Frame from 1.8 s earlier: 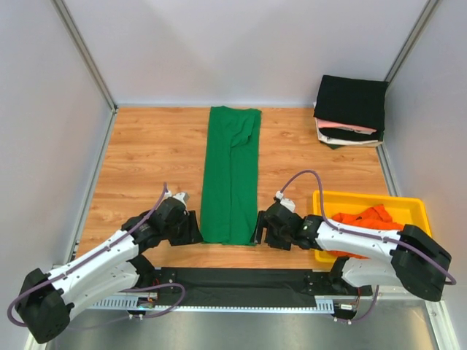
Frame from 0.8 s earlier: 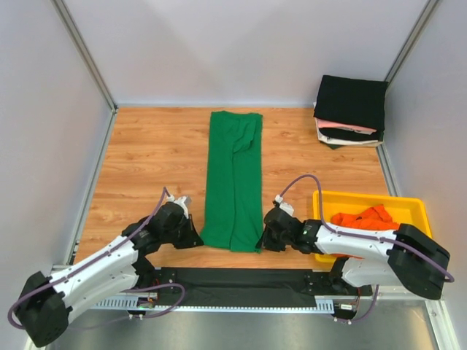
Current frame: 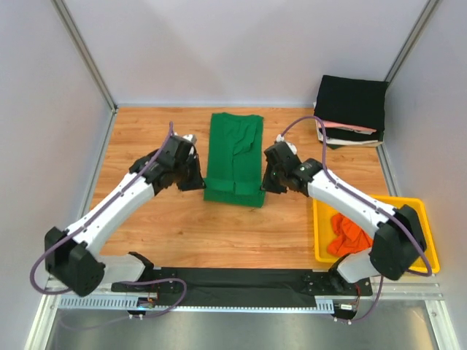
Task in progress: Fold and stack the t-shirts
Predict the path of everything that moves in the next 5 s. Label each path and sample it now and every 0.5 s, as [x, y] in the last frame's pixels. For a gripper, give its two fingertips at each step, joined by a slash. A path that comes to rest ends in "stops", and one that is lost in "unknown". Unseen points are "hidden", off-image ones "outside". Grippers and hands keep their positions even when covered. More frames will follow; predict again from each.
green t-shirt: [235, 160] [235, 158] [235, 156] [235, 156] [235, 156] [235, 156] [235, 156] [234, 159] [231, 187] [230, 197] [231, 198]
robot's left gripper: [205, 186]/[205, 186] [207, 166]/[207, 166] [209, 141]/[214, 139] [193, 169]/[199, 167] [194, 194]/[204, 189] [201, 197]/[210, 194] [204, 197]/[209, 196] [207, 197]/[207, 197] [198, 220]/[198, 220] [190, 214]/[190, 214] [197, 186]/[197, 186]
robot's right gripper: [263, 188]/[263, 188] [259, 169]/[259, 169] [252, 127]/[265, 132] [257, 181]/[271, 185] [254, 192]/[264, 195] [256, 195]/[262, 197] [257, 196]/[258, 196] [258, 198]/[258, 198] [261, 218]/[261, 218] [265, 213]/[265, 213] [268, 194]/[268, 194]

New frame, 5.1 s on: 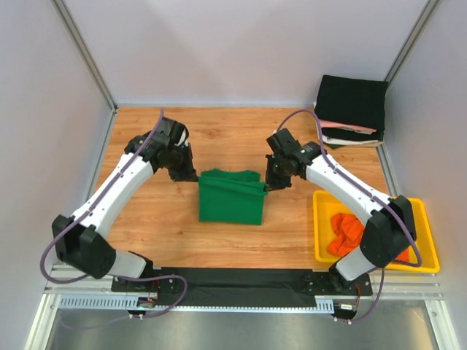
green t-shirt: [231, 198] [229, 191] [229, 190] [218, 196] [237, 184] [282, 152] [318, 111] [342, 88] [351, 96] [354, 101] [354, 101]
robot's left gripper: [197, 179]/[197, 179] [195, 154]/[205, 150] [183, 164]/[192, 161] [169, 191]/[177, 190] [166, 202]/[172, 201] [160, 201]/[167, 200] stops
robot's right gripper: [266, 190]/[266, 190] [248, 159]/[268, 162] [252, 182]/[272, 185] [238, 178]/[248, 181] [249, 177]/[249, 177] [296, 140]/[296, 140] [332, 95]/[332, 95] [366, 72]/[366, 72] [370, 80]/[370, 80] [377, 97]/[398, 107] [409, 44]/[434, 62]

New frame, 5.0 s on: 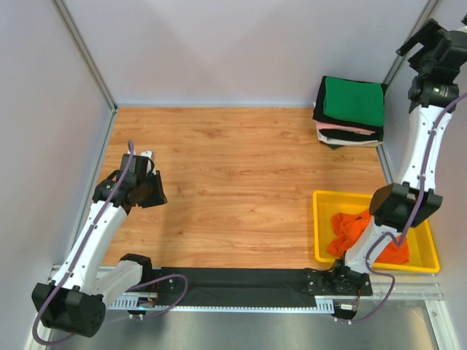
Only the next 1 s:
robot's left gripper: [160, 201]/[166, 200] [147, 201]/[171, 195] [150, 199]/[173, 194]
robot's right gripper: [409, 42]/[434, 59] [310, 125]/[333, 134] [302, 185]/[325, 194]

